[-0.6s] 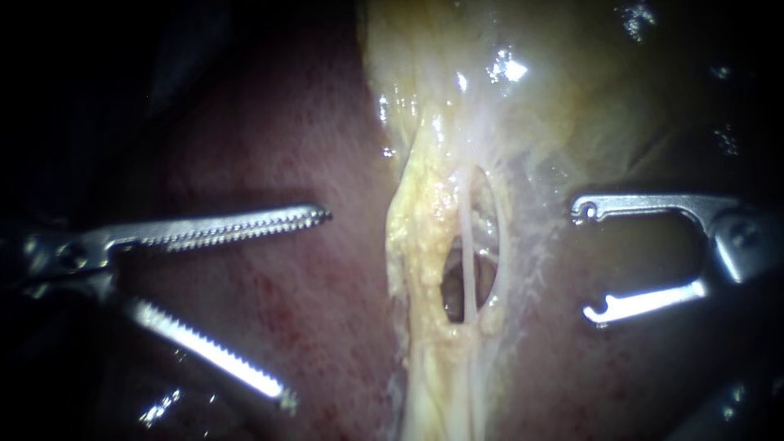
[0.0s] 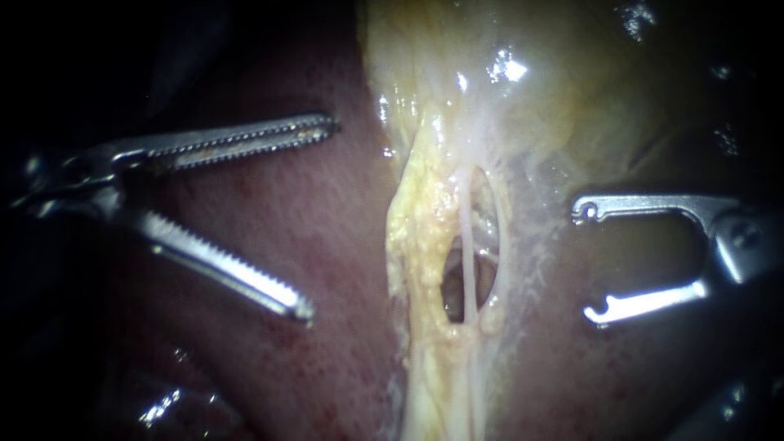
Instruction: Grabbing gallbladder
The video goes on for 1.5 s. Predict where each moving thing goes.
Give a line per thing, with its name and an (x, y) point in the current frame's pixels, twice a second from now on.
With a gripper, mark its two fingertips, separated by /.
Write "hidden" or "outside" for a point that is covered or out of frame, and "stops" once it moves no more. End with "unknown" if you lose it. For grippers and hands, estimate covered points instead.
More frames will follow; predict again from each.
left gripper: (337, 124)/(309, 317) (388, 125)/(390, 257) (429, 142)/(428, 243) (443, 147)/(441, 191)

